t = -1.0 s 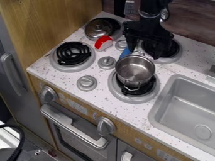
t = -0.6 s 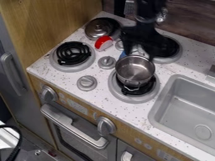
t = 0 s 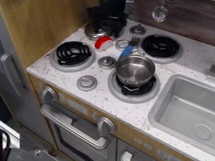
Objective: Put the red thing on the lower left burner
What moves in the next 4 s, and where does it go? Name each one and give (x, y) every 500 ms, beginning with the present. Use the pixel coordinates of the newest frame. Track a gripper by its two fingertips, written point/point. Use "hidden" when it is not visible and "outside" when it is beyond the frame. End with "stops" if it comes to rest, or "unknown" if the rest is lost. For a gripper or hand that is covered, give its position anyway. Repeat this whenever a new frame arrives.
red and white toy sushi: (104, 43) (102, 43) (101, 44) (98, 42) (93, 34) (76, 40) (71, 48) (72, 48) (73, 47)
black robot gripper: (96, 33)/(116, 37) (96, 37)/(113, 41) (95, 41)/(109, 44) (93, 43)/(105, 46) (88, 35)/(101, 38) (70, 40)/(84, 44) (66, 47)/(80, 49) (66, 39)/(83, 43) (66, 35)/(85, 39)

